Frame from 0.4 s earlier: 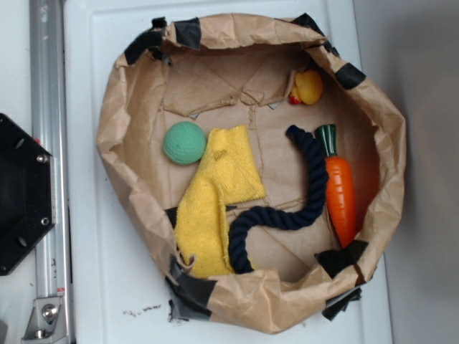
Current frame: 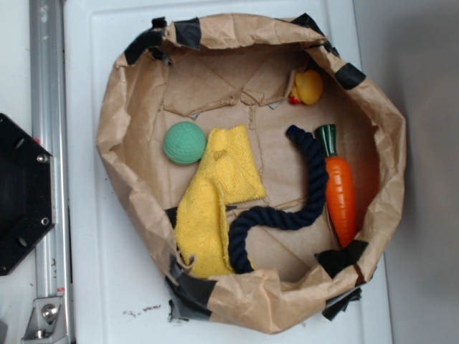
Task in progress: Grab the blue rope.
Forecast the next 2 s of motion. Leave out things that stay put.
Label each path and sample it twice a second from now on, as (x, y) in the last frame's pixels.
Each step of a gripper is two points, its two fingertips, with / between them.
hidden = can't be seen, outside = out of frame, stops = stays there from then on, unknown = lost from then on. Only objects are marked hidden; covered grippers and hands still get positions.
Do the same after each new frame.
black robot gripper: outside outside (297, 178)/(262, 190) (303, 195)/(272, 214) (294, 199)/(266, 221)

